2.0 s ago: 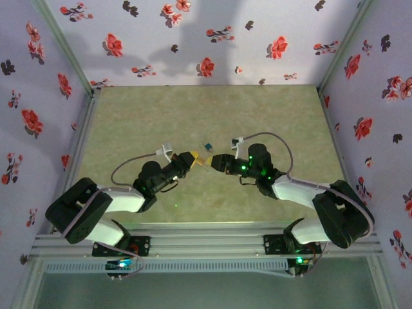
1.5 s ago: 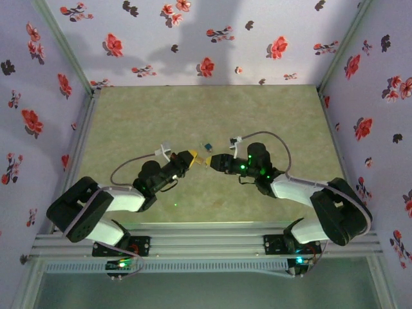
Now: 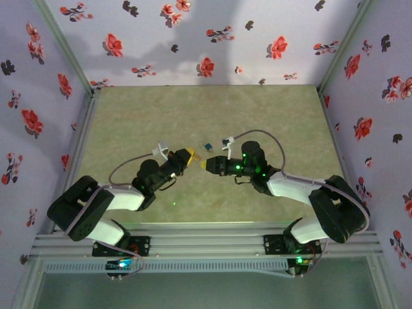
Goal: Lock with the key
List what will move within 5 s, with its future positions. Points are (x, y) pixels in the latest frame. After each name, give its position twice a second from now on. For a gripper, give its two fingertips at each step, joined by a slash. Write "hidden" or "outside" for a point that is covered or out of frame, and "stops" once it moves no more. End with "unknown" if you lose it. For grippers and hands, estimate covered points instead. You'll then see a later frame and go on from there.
brass padlock: (195, 157) (195, 157) (196, 158) (196, 158) (196, 157) (196, 157) (195, 156) (195, 156) (193, 156) (187, 153) (185, 153)
robot's left gripper: (194, 150)/(194, 150) (194, 150)/(194, 150) (195, 151)/(195, 151) (196, 152)/(196, 152) (193, 150)/(193, 150) (194, 151)/(194, 150) (194, 150)/(194, 150) (193, 150)/(193, 149) (191, 148)/(191, 148) (182, 145)/(182, 145) (180, 145)/(180, 144)

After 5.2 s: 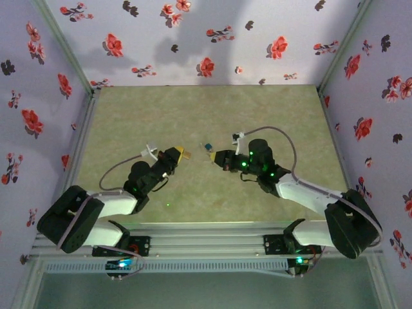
brass padlock: (185, 154) (197, 166) (208, 174) (213, 176) stops
small silver keys: (211, 158) (224, 154) (232, 151) (231, 151) (230, 151) (230, 152) (229, 152) (229, 153) (228, 155) hidden hidden
robot's left gripper: (182, 148)/(182, 148) (195, 160)/(195, 160) (210, 168)/(210, 168) (214, 171)/(214, 171) (213, 170)/(213, 170) (214, 170)/(214, 169) (211, 170)/(213, 170) (208, 171)/(213, 170) (199, 160)/(210, 158) (169, 144)/(190, 142) (129, 142)/(156, 139)
robot's right gripper: (212, 155)/(212, 155) (228, 152)/(228, 152) (233, 151)/(233, 151) (233, 151)/(233, 151) (232, 151)/(232, 151) (232, 151)/(232, 151) (232, 152)/(232, 152) (231, 152)/(231, 152) (231, 154)/(231, 154) (223, 160)/(223, 160) (219, 165)/(219, 165)

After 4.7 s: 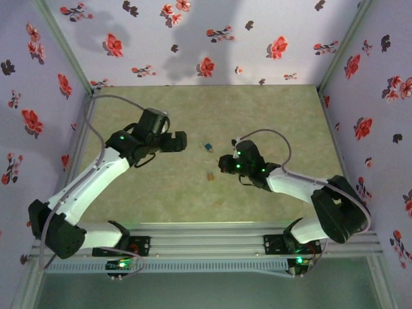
robot's left gripper: (157, 140)/(182, 139) (123, 146)/(149, 142) (119, 145)/(145, 140) (119, 144)/(145, 140) (119, 145)/(145, 140) (119, 145)/(146, 140) (119, 145)/(146, 140) (120, 145)/(146, 140) (120, 145)/(146, 141) (121, 146)/(147, 141) (123, 148)/(149, 143)
robot's right gripper: (220, 161)/(220, 161) (219, 167)/(219, 167) (217, 169)/(217, 169) (218, 170)/(218, 170) (217, 171)/(217, 171) (216, 171)/(218, 171) (216, 171)/(218, 171) (211, 169)/(223, 168) (210, 166)/(231, 164) (211, 165)/(232, 163) (207, 157)/(228, 153)

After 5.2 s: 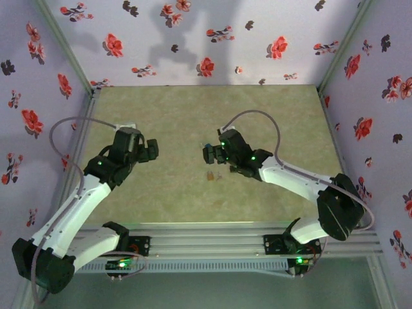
robot's right gripper: (208, 151)/(230, 146) (210, 141)/(233, 134) (212, 139)/(234, 129) (208, 141)/(227, 132) (209, 147)/(223, 140) (207, 147)/(219, 141) (207, 149)/(217, 143) (206, 149)/(214, 144) (206, 149)/(213, 146) stops

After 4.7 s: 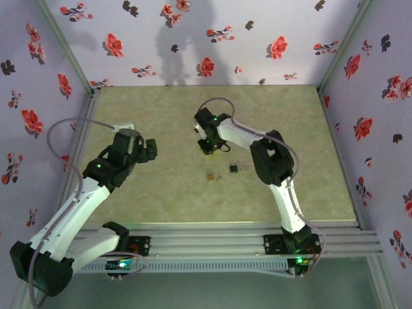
key with ring: hidden (200, 145) (201, 151) (201, 157) (201, 160) (200, 162) stops
robot's left gripper: (123, 147)/(149, 143) (124, 147)/(149, 143) (130, 149)/(155, 144) (155, 159)/(173, 148) (172, 161)/(188, 151) (183, 162)/(197, 154) (190, 163)/(202, 156) (194, 162)/(202, 157) (195, 163)/(201, 159) stops
robot's right gripper: (207, 151)/(211, 149) (206, 148)/(210, 147) (207, 156)/(210, 155) (208, 162)/(211, 160) (206, 165)/(209, 163) (205, 166)/(208, 165) (204, 168)/(207, 166) stops

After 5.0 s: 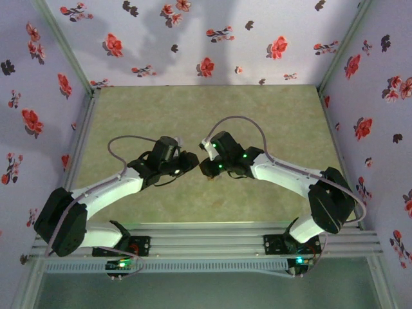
robot's left gripper: (196, 163)/(199, 161) (193, 162)/(196, 160) (192, 163)/(195, 161) (192, 163)/(195, 161) (192, 162)/(194, 161) (192, 162)/(194, 161) (192, 161)/(193, 161) (192, 162)/(192, 162) (190, 161)/(190, 161) stops
robot's right gripper: (202, 168)/(205, 166) (202, 168)/(205, 166) (201, 168)/(204, 167) (201, 169)/(203, 167) (200, 169)/(203, 168) (198, 171)/(201, 170) stops

